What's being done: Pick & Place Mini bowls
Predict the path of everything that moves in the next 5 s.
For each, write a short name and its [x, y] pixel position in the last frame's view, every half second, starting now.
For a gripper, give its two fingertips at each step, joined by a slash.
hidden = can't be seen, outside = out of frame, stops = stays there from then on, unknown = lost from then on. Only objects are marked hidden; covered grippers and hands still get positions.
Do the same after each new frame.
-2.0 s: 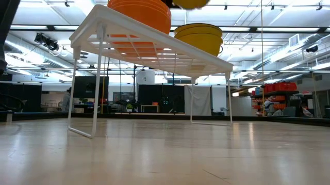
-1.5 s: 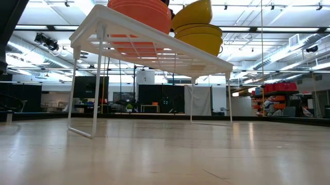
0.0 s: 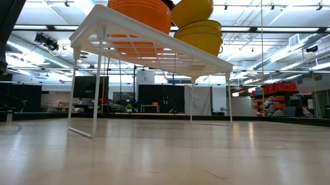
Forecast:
yellow mini bowl: [192, 11] [195, 15] [196, 19] [195, 23] [196, 27] [197, 29] stops
robot's left gripper: [176, 23]/[176, 22] [178, 28]/[178, 28] [179, 31]/[180, 30] [178, 35]/[179, 34] [178, 36]/[180, 34] [177, 38]/[180, 32] [175, 34]/[179, 24] [167, 22]/[168, 15] [188, 2]/[188, 1] [180, 18]/[180, 18] [178, 24]/[178, 24]

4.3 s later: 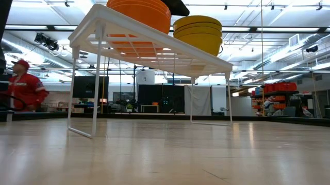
robot's left gripper: [186, 13]/[186, 12] [178, 22]/[178, 22] [178, 16]/[178, 16] outside outside outside [88, 15]/[88, 15] [82, 28]/[81, 28] [75, 45]/[75, 45] [75, 40]/[75, 40] [78, 41]/[77, 41]

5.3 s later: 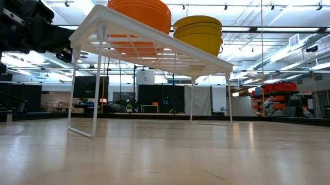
robot's right gripper: outside outside outside outside outside [252, 13]/[252, 13] [253, 34]/[253, 34] [256, 46]/[256, 46] [257, 49]/[257, 49] stops

